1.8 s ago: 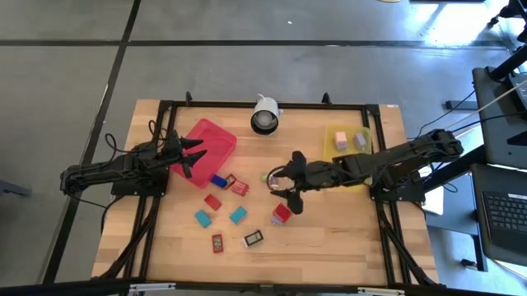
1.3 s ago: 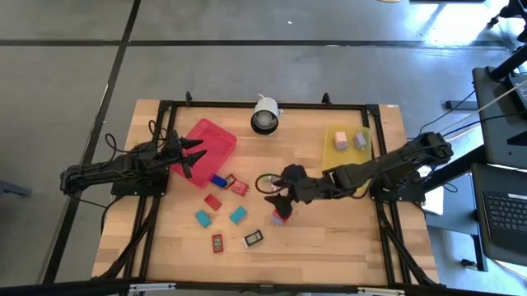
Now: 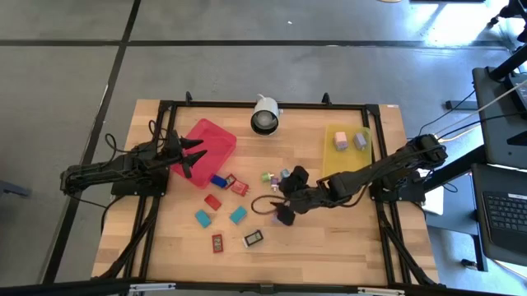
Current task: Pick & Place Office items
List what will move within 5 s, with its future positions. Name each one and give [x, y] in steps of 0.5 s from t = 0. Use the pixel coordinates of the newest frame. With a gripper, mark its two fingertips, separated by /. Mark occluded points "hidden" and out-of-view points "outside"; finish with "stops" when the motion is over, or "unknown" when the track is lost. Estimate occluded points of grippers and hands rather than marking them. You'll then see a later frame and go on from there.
robot's right gripper: [271, 203]/[278, 185] [271, 207]/[277, 188] [270, 206]/[280, 191] [275, 204]/[286, 190] [272, 212]/[284, 196] [274, 218]/[285, 201] [274, 217]/[286, 200] [276, 213]/[285, 201] [277, 211]/[284, 202] [290, 197]/[298, 188] [327, 174]/[337, 167]

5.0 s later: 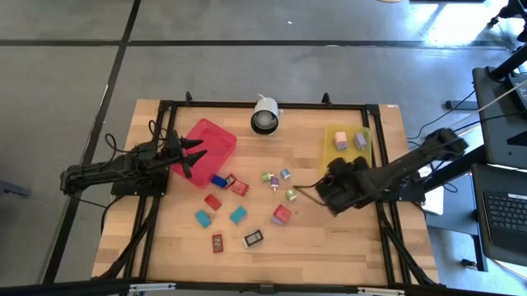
robot's right gripper: [327, 174]/[337, 167] [336, 164]/[347, 161] [331, 155]/[342, 154] [327, 153]/[337, 153] [326, 153]/[338, 152] [316, 153]/[333, 151] [296, 163]/[314, 158] [279, 173]/[297, 165] [279, 175]/[297, 167] [278, 175]/[295, 168] [280, 174]/[290, 170]

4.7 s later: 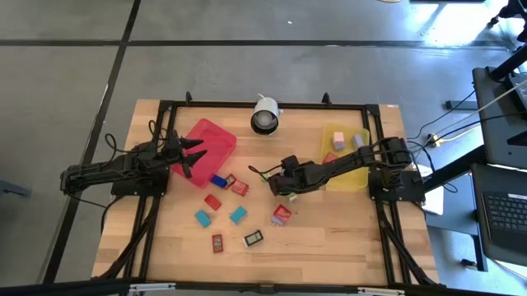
robot's right gripper: [279, 174]/[293, 169] [280, 174]/[288, 171] [280, 174]/[286, 172] [290, 165]/[296, 163] [319, 154]/[325, 153] [334, 155]/[341, 156] [339, 160]/[346, 160] [339, 160]/[346, 161] [337, 160]/[350, 162] [322, 164]/[342, 167] [289, 185]/[308, 182]

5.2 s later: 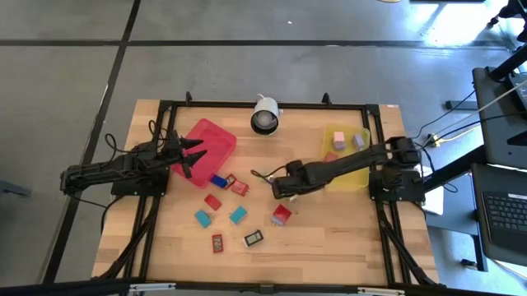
robot's right gripper: [284, 189]/[302, 185] [283, 197]/[300, 190] [285, 195]/[297, 190] [286, 192]/[293, 190] [296, 180]/[303, 178] [326, 164]/[334, 162] [335, 159]/[343, 159] [332, 156]/[340, 156] [325, 155]/[343, 156] [308, 157]/[328, 159] [281, 172]/[300, 172]

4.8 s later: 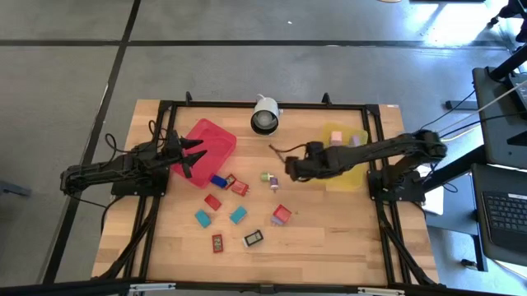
robot's right gripper: [295, 164]/[314, 165] [270, 181]/[289, 178] [266, 185]/[284, 181] [269, 184]/[283, 182] [275, 184]/[282, 183] [295, 168]/[302, 166] [318, 156]/[325, 154] [333, 157]/[342, 157] [333, 162]/[342, 162] [330, 162]/[346, 163] [320, 159]/[340, 161]

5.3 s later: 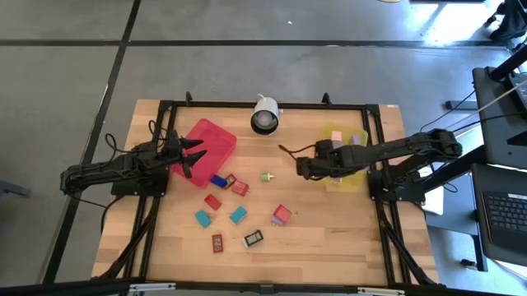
robot's right gripper: [304, 163]/[323, 161] [275, 174]/[284, 155] [269, 179]/[275, 159] [268, 200]/[270, 178] [275, 207]/[279, 185] [275, 205]/[283, 185] [276, 211]/[285, 192] [276, 215]/[285, 196] [276, 219]/[285, 201] [277, 218]/[285, 200] [278, 214]/[283, 204]

